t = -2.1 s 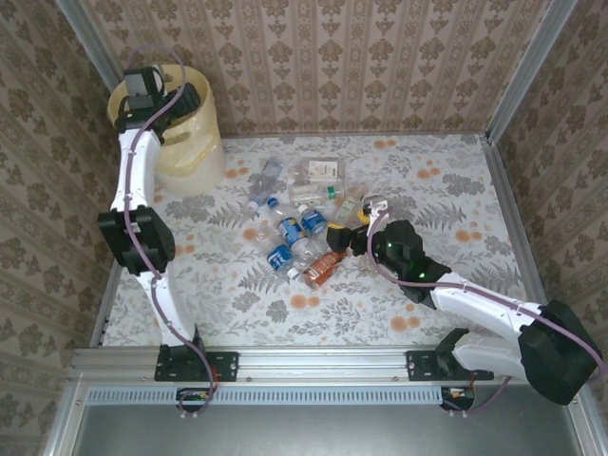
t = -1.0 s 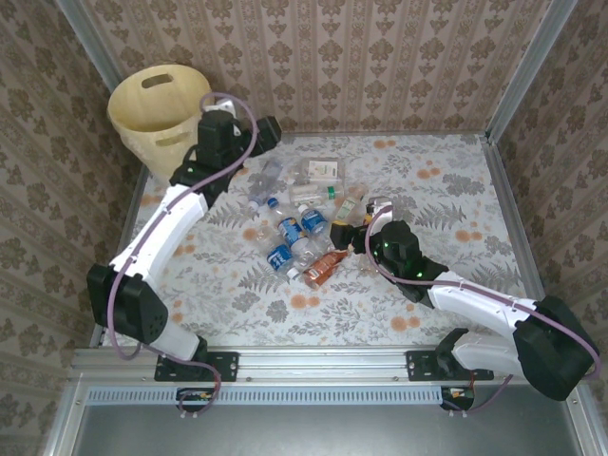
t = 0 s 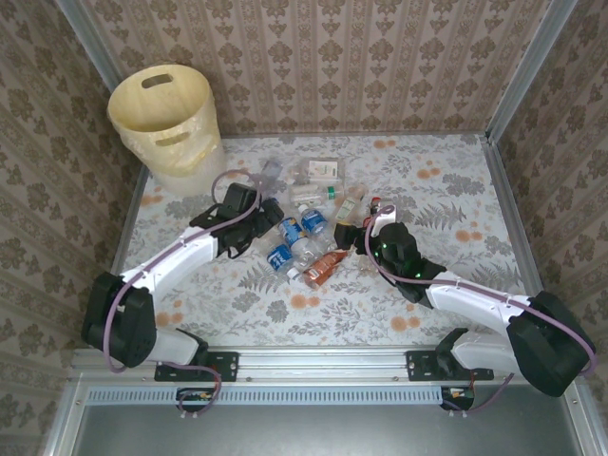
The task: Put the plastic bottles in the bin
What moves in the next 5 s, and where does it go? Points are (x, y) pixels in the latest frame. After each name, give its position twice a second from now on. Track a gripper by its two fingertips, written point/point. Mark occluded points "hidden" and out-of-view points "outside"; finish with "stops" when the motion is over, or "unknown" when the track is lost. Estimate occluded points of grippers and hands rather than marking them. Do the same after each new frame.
blue-label bottle with white cap: (276, 253) (276, 253) (276, 253) (274, 255) (274, 254) (270, 253) (252, 233) (220, 176) (185, 110) (177, 106) (176, 117)
robot's left gripper: (251, 236)/(276, 215) (255, 256)/(279, 236) (258, 253)/(279, 236) (258, 254)/(276, 240) (261, 251)/(276, 239) (254, 247)/(271, 237) (234, 225)/(252, 215) (208, 157)/(229, 150) (151, 82)/(174, 73) (142, 86)/(164, 79) (150, 108)/(172, 103)
robot's right gripper: (340, 222)/(371, 219) (341, 226)/(372, 224) (341, 227)/(371, 224) (340, 227)/(371, 224) (340, 227)/(370, 224) (325, 227)/(354, 220) (308, 226)/(337, 217) (306, 224)/(336, 215) (314, 217)/(345, 209) (319, 220)/(351, 213) (319, 221)/(350, 214)

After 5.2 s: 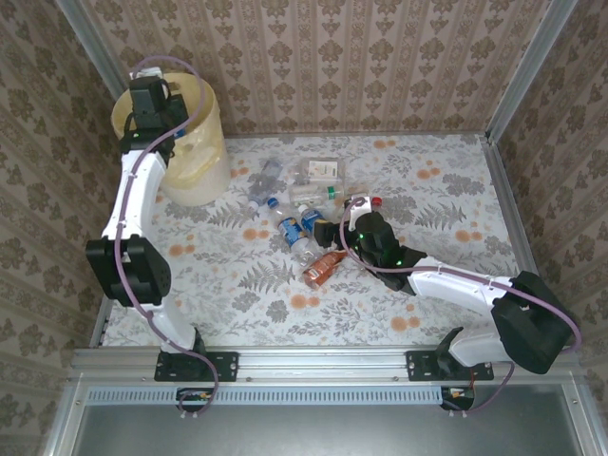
cola bottle with red cap: (371, 237) (371, 237) (371, 237) (371, 237) (371, 237) (373, 232) (363, 213) (348, 199) (335, 195) (323, 190) (292, 163)
robot's left gripper: (152, 107)/(174, 103) (169, 104)/(193, 103) (167, 104)/(200, 103) (174, 89)/(208, 85) (230, 105)/(257, 102) (269, 136)/(296, 133) (279, 165)/(303, 162) (318, 185)/(337, 186) (336, 193)/(348, 192) (329, 189)/(341, 188) (293, 157)/(308, 157)
robot's right gripper: (319, 221)/(350, 214) (319, 221)/(350, 214) (323, 223)/(354, 217) (351, 226)/(385, 230) (359, 241)/(387, 247) (364, 244)/(383, 250) (361, 238)/(376, 238) (336, 220)/(349, 217) (327, 222)/(340, 217) (320, 224)/(346, 212) (355, 218)/(388, 212)

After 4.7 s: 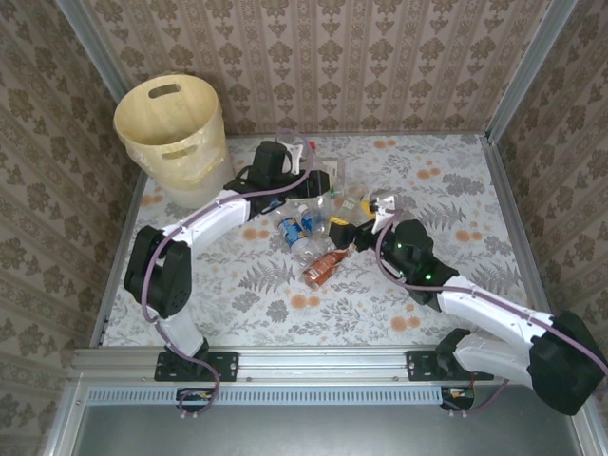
cola bottle with red cap: (317, 188) (273, 144) (207, 91) (161, 78) (142, 99) (157, 125) (172, 135) hidden (178, 136) stops
robot's left gripper: (316, 183)/(329, 182) (268, 134)/(285, 134) (203, 69)/(226, 69) (143, 61)/(167, 58) (120, 90)/(144, 85) (125, 117)/(149, 107) (122, 115)/(151, 99) (157, 97)/(192, 81) (239, 141)/(275, 136) (246, 180)/(277, 175) (250, 172)/(277, 178)
robot's right gripper: (332, 217)/(361, 204) (362, 218)/(396, 214) (363, 218)/(396, 217) (363, 218)/(396, 218) (364, 219)/(397, 220) (364, 219)/(397, 220) (367, 221)/(399, 223) (366, 223)/(398, 225) (368, 224)/(400, 227) (359, 226)/(390, 228) (361, 223)/(392, 226)

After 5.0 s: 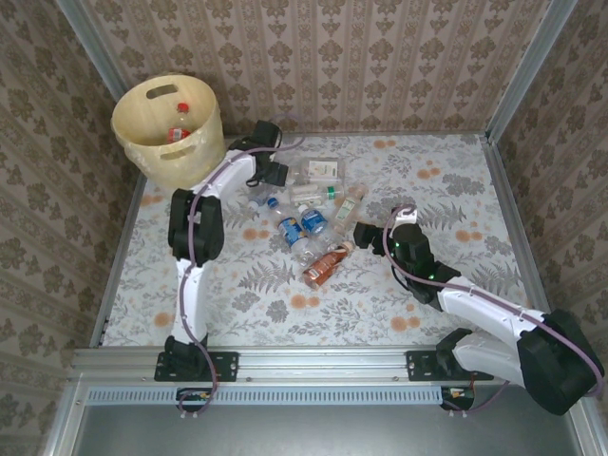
clear unlabelled bottle: (265, 182) (265, 181) (266, 179) (265, 167) (263, 134) (222, 90) (206, 87) (199, 95) (193, 103) (195, 112) (197, 118)
robot's left gripper: (250, 172)/(277, 178) (259, 177)/(280, 183) (261, 180)/(277, 185) (260, 154)/(276, 157) (260, 124)/(277, 126) (214, 74)/(233, 73) (174, 66)/(193, 63) (182, 80)/(200, 78) (185, 98)/(204, 92) (184, 99)/(207, 89) (188, 98)/(215, 85)
robot's right gripper: (361, 223)/(392, 226) (362, 223)/(393, 225) (362, 225)/(393, 227) (358, 228)/(388, 228) (355, 230)/(385, 229) (353, 229)/(383, 228) (353, 229)/(383, 228) (354, 227)/(384, 225) (353, 229)/(383, 227) (352, 231)/(382, 228) (336, 243)/(365, 235)

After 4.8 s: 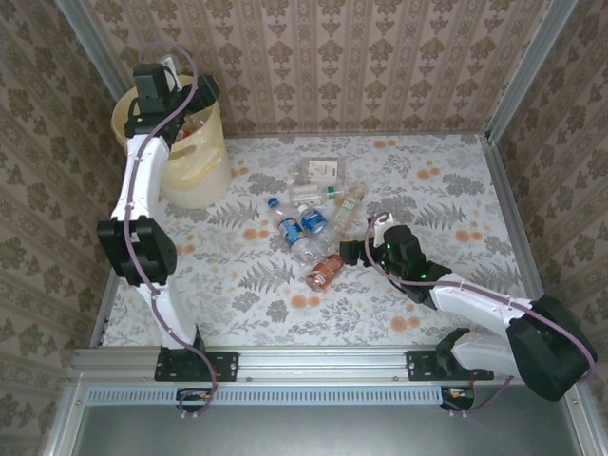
red-brown drink bottle: (328, 270) (328, 270) (338, 274) (350, 276) (360, 263) (365, 217) (348, 193) (340, 189) (323, 181) (297, 167) (246, 132)
robot's left gripper: (187, 97)/(212, 85) (194, 113)/(221, 100) (186, 119)/(215, 105) (185, 120)/(214, 106) (196, 121)/(225, 107) (252, 127)/(280, 121) (330, 172)/(349, 174) (341, 177)/(353, 176) (332, 170)/(341, 168) (297, 152)/(310, 152) (234, 111)/(250, 109)
robot's right gripper: (343, 241)/(372, 233) (324, 255)/(357, 249) (313, 276)/(344, 263) (342, 289)/(373, 280) (356, 286)/(374, 282) (356, 238)/(373, 236) (336, 211)/(352, 206) (329, 210)/(343, 205) (325, 211)/(350, 199) (345, 211)/(376, 202) (354, 212)/(387, 207)

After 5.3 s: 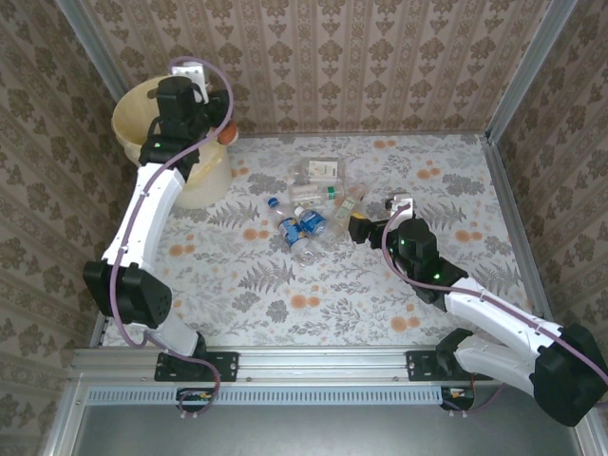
red-brown drink bottle: (216, 113) (163, 106) (152, 120) (147, 130) (152, 134) (157, 138) stops
blue-label bottle with white cap: (317, 227) (317, 227) (317, 227) (317, 227) (317, 227) (317, 227) (317, 227) (317, 227) (318, 226) (319, 227) (325, 214)
robot's left gripper: (207, 96)/(223, 94) (148, 88)/(166, 84) (124, 110)/(140, 103) (117, 121)/(142, 109) (130, 119)/(165, 104) (165, 104)/(203, 93) (222, 133)/(259, 127) (226, 150)/(261, 142) (225, 160)/(260, 151) (232, 172)/(265, 162) (246, 172)/(278, 163)
robot's right gripper: (355, 214)/(388, 209) (356, 215)/(389, 210) (356, 217)/(389, 213) (356, 218)/(389, 215) (357, 219)/(390, 216) (357, 220)/(390, 217) (343, 231)/(374, 223) (319, 234)/(340, 225) (316, 238)/(335, 230) (320, 244)/(339, 237) (325, 234)/(344, 228)

